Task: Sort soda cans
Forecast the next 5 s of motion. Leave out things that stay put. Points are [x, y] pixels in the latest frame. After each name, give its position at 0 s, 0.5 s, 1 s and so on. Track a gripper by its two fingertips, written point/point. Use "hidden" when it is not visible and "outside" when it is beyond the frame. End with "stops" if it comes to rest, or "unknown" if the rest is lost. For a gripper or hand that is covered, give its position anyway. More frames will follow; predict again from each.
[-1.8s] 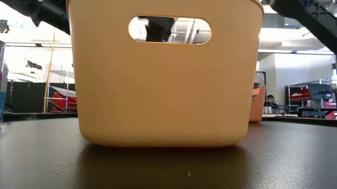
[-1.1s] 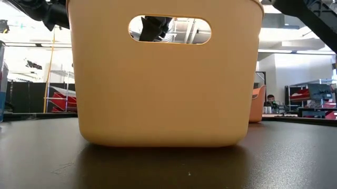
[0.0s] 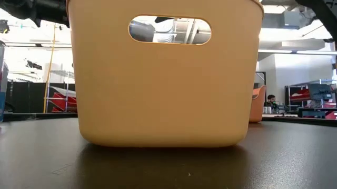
silver soda can: [137, 30] [130, 25] [126, 21] [126, 19] hidden hidden hidden hidden hidden hidden hidden
left gripper: [142, 27]/[137, 38] [141, 22]/[135, 32] [139, 18]/[134, 28] [139, 16]/[133, 27] [142, 17]/[136, 27] [147, 20]/[141, 28] [153, 23]/[146, 30] [154, 24]/[147, 30] [159, 32]/[154, 40] [152, 51]/[146, 59] [148, 57]/[142, 65]
right gripper: [155, 23]/[166, 20] [156, 29]/[156, 26] [157, 33]/[150, 29] [157, 32]/[150, 28] [156, 33]/[159, 29] [155, 34]/[175, 32] [154, 36]/[190, 35] [153, 37]/[193, 36] [162, 43]/[200, 38] [155, 51]/[182, 54] [157, 76]/[176, 78]

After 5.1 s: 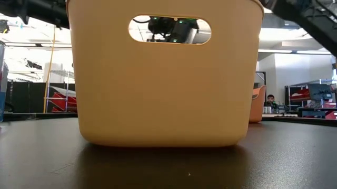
left gripper: [147, 58]/[141, 66] [147, 58]/[141, 66] [147, 58]/[141, 66] [143, 63]/[136, 70] [138, 67]/[132, 74] [114, 66]/[105, 72] [88, 47]/[79, 47] [45, 46]/[29, 42] [14, 61]/[1, 57] [4, 69]/[0, 65] [4, 69]/[0, 65]
right gripper: [158, 81]/[176, 83] [153, 94]/[168, 96] [153, 94]/[168, 96] [153, 90]/[171, 91] [153, 85]/[173, 86] [150, 68]/[170, 69] [144, 42]/[168, 41] outside outside [159, 40]/[171, 34] [156, 43]/[153, 37]

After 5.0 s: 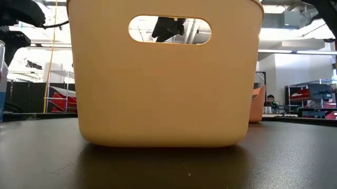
white and blue soda can: [0, 90] [0, 90] [0, 90] [0, 90] [0, 90] [0, 90] [0, 91] [6, 91] [30, 67] hidden hidden
left gripper: [4, 69]/[0, 65] [4, 70]/[0, 66] [9, 67]/[0, 64] [12, 63]/[0, 61] [12, 59]/[0, 57] [12, 61]/[0, 58] [10, 66]/[0, 64] [13, 70]/[0, 68] [34, 46]/[20, 47] outside [147, 45]/[129, 47]
right gripper: [156, 43]/[153, 37] [155, 43]/[152, 37] [153, 42]/[149, 34] [150, 43]/[149, 37] [143, 54]/[159, 56] [145, 58]/[163, 58] [144, 47]/[158, 54] [140, 39]/[147, 48] [152, 28]/[157, 36] [181, 26]/[187, 28] outside

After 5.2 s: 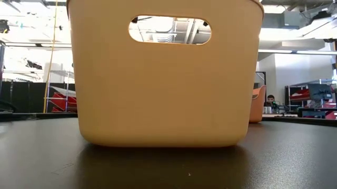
left gripper: [147, 45]/[129, 47] [129, 79]/[111, 79] [130, 75]/[107, 75] [132, 71]/[103, 71] outside [108, 32]/[92, 34] [108, 40]/[92, 42] [108, 47]/[92, 50] stops

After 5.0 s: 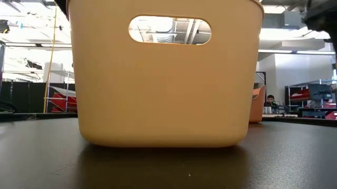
white and blue soda can: hidden [274, 49] [184, 41] hidden hidden hidden hidden hidden hidden hidden hidden
left gripper: [108, 47]/[92, 50] [107, 50]/[91, 52] [105, 55]/[90, 58] [103, 60]/[88, 63] [103, 60]/[88, 63] [103, 60]/[88, 63] [103, 60]/[88, 63] [100, 60]/[87, 63] [92, 68]/[82, 71] [95, 64]/[84, 67] [97, 70]/[86, 73]
right gripper: [336, 66]/[336, 66] [261, 37]/[287, 32] [178, 30]/[200, 32] [150, 68]/[166, 71] [147, 84]/[163, 87] [143, 82]/[163, 84] [140, 76]/[163, 79] [172, 45]/[180, 45] [190, 24]/[196, 27] outside outside

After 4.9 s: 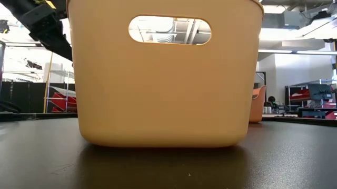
left gripper: [95, 68]/[84, 71] [104, 78]/[93, 82] [112, 88]/[101, 91] [116, 92]/[105, 96] [118, 91]/[108, 95] [118, 89]/[108, 93] [118, 87]/[108, 91] [118, 87]/[108, 90] [114, 89]/[104, 92] [113, 89]/[103, 93] [109, 85]/[98, 89]
right gripper: outside outside [231, 63]/[244, 66] [225, 80]/[239, 83] [220, 87]/[234, 88] [217, 88]/[230, 89] [214, 89]/[227, 90] [211, 91]/[224, 92] [196, 81]/[211, 84] [184, 54]/[197, 54] [206, 39]/[218, 43]

